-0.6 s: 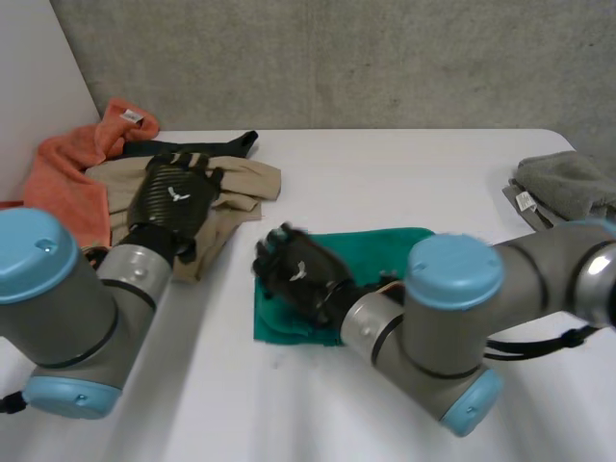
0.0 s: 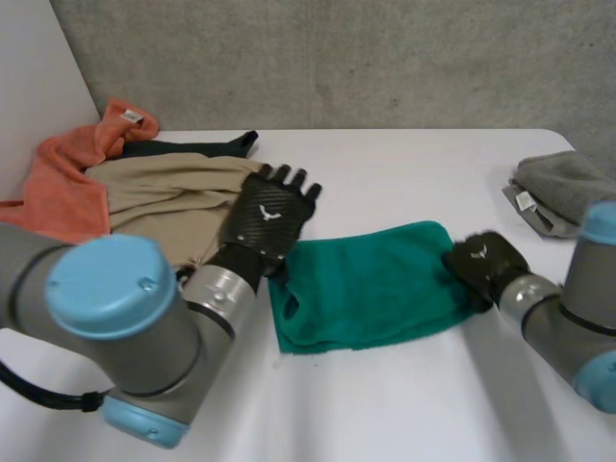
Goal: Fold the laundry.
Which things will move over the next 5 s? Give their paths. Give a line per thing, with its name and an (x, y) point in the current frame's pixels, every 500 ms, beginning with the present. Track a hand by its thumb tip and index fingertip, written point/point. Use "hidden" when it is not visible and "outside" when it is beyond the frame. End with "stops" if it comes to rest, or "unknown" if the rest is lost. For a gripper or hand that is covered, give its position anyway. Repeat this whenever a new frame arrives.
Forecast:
green towel: (371, 287) (345, 292) (325, 297) (316, 301) (310, 296) (309, 284) (316, 262) (469, 121) (523, 149) (577, 176) (583, 187)
left robot hand: (281, 279)/(317, 188) (302, 262)/(332, 168) (301, 281)/(328, 191) (281, 324)/(317, 240) (304, 268)/(381, 167) (308, 282)/(388, 182) (300, 272)/(382, 170) (292, 259)/(372, 153) (291, 257)/(371, 150) (291, 255)/(371, 147) (292, 254)/(372, 144)
right robot hand: (476, 306)/(445, 258) (419, 280)/(395, 206) (376, 284)/(356, 201) (356, 333)/(332, 260) (342, 360)/(307, 275) (334, 336)/(304, 253) (339, 288)/(311, 241) (487, 117)/(468, 67) (550, 161)/(531, 103) (613, 205)/(595, 140) outside

